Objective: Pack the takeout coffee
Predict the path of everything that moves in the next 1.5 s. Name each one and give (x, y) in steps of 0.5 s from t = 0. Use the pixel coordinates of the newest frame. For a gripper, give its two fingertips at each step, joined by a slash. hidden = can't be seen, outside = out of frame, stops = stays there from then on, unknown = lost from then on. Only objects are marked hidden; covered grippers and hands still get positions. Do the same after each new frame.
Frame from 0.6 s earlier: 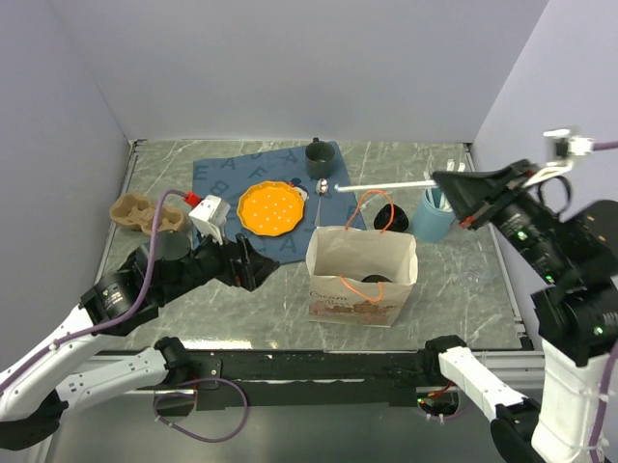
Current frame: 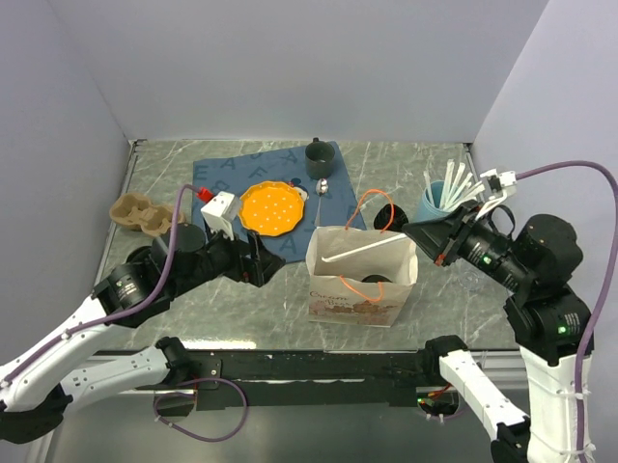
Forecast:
white wrapped straw: (366, 248) (369, 260) hidden hidden
robot's left gripper: (255, 247)/(284, 259) (256, 246)/(286, 259) (251, 226)/(282, 240) (237, 217)/(265, 232)
robot's right gripper: (404, 222)/(404, 222) (399, 231)/(406, 231) (400, 218)/(430, 219) (400, 237)/(427, 240)

